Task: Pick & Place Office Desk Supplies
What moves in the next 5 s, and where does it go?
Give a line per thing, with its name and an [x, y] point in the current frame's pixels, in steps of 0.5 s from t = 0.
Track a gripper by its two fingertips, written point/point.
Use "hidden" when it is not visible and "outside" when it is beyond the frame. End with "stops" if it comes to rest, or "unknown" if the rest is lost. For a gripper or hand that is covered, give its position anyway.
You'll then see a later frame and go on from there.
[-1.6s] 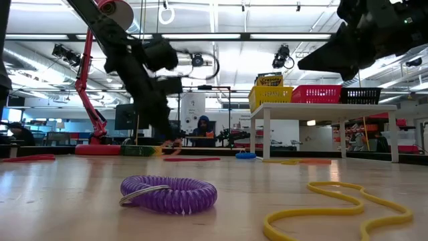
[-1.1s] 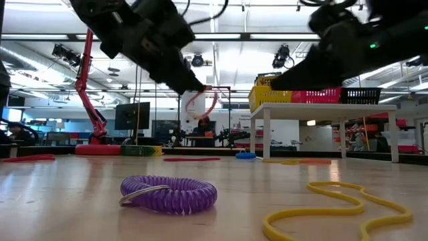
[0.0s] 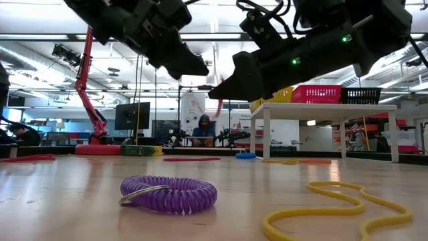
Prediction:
orange rubber band: [207, 98] [237, 67] [267, 36] hidden hidden hidden hidden hidden hidden hidden hidden
robot's left gripper: [207, 72]/[206, 70] [176, 81]/[175, 78] [159, 77]/[158, 75] [159, 77]/[158, 75] [159, 77]/[158, 75] [159, 77]/[158, 75] [159, 77]/[158, 75] [159, 77]/[158, 75] [159, 77]/[158, 75] [159, 73]/[159, 71] [166, 74]/[166, 72]
robot's right gripper: [210, 94]/[211, 94] [214, 96]/[214, 96] [258, 38]/[258, 38] [300, 66]/[300, 66] [314, 87]/[315, 87] [315, 90]/[323, 89] [318, 78]/[331, 78] [317, 88]/[333, 87] [303, 71]/[315, 74] [305, 66]/[306, 66] [279, 60]/[279, 60]

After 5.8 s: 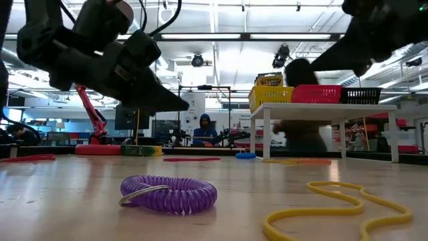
red rubber band: hidden hidden hidden hidden [388, 106] [316, 62] hidden hidden hidden hidden hidden
robot's left gripper: [187, 108]/[187, 107] [202, 98]/[201, 98] [201, 99]/[201, 99] [198, 99]/[198, 99] [180, 100]/[180, 100] [172, 93]/[172, 93] [172, 92]/[171, 92] [172, 92]/[171, 92] [170, 97]/[170, 97] [168, 75]/[168, 75] [159, 76]/[159, 75]
robot's right gripper: [310, 66]/[310, 66] outside/[426, 123] outside outside [371, 77]/[371, 77] [315, 49]/[315, 49] [315, 80]/[315, 80] [305, 93]/[309, 92] [307, 70]/[312, 69] [289, 50]/[290, 51] [290, 56]/[290, 57]

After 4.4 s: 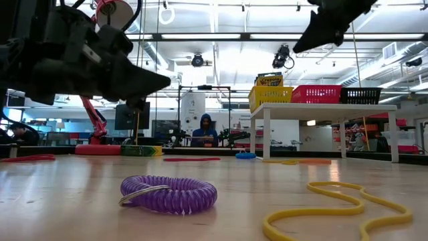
red rubber band: [29, 158] [29, 158] [29, 158] [29, 158] [32, 158] [122, 107] [215, 55] [241, 81] [245, 77] [249, 82] [253, 94]
robot's left gripper: [170, 83]/[170, 82] [159, 71]/[159, 71] [123, 116]/[123, 115] [28, 150]/[30, 152] [27, 159]/[29, 161] [104, 129]/[104, 129] [212, 60]/[212, 60] [239, 80]/[239, 79] [248, 69]/[248, 69] [249, 71]/[249, 71] [233, 75]/[236, 68]
robot's right gripper: [294, 51]/[295, 52] [287, 51]/[287, 51] [295, 63]/[295, 64] [294, 62]/[294, 62] [294, 61]/[294, 61] [294, 61]/[294, 61] [295, 58]/[295, 59] [287, 60]/[286, 65] [260, 65]/[260, 75] [250, 64]/[250, 69] [252, 73]/[252, 73]

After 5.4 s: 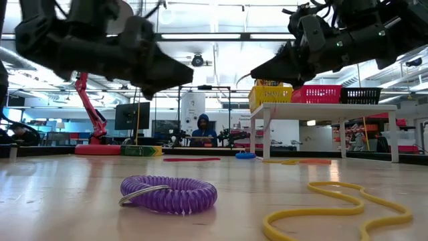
red rubber band: [257, 104] [257, 76] [281, 44] [304, 46] [309, 69] [308, 90] hidden hidden hidden hidden hidden
robot's left gripper: [194, 80]/[195, 74] [164, 81]/[165, 77] [167, 83]/[167, 83] stops
robot's right gripper: [252, 73]/[252, 73] [257, 47]/[257, 47] [283, 15]/[283, 15] [301, 21]/[301, 21] [306, 52]/[306, 52] [306, 86]/[308, 86] [299, 71]/[311, 72] [278, 43]/[279, 44] [293, 98]/[293, 98] [291, 147]/[299, 148] [301, 163]/[312, 162]

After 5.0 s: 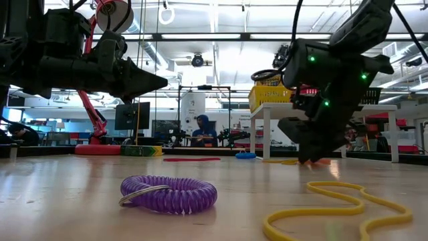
orange rubber band: [314, 161] [313, 161] [313, 161] [313, 161] [313, 161] [313, 161] [331, 159] [341, 158] [340, 157] [328, 132] [310, 84]
robot's right gripper: [301, 163]/[312, 162] [303, 156]/[304, 156] [296, 132]/[299, 133] [298, 153]/[308, 153] [299, 161]/[308, 160] [302, 164]/[305, 163] [323, 152]/[323, 152] [336, 150]/[338, 150] [327, 150]/[338, 151] [327, 147]/[328, 147] [301, 56]/[301, 56]

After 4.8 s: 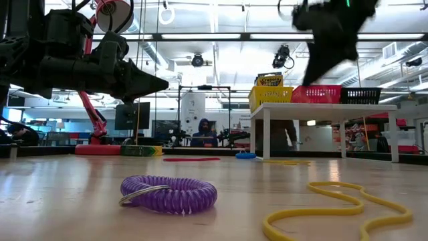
orange rubber band: [310, 94] [310, 68] hidden hidden hidden hidden hidden hidden hidden hidden hidden
yellow rubber band: [338, 213] [338, 213] [338, 213] [338, 213] [338, 213] [338, 213] [338, 213] [338, 213] [338, 213] [335, 207] [313, 181]
robot's right gripper: [305, 92]/[305, 92] [304, 61]/[304, 61] [308, 87]/[310, 87] [298, 78]/[307, 76] [269, 57]/[269, 57] [278, 65]/[278, 65] [259, 89]/[258, 90] [336, 171]/[315, 164] [331, 188]/[322, 185] [320, 173]/[319, 173] [302, 112]/[302, 112]

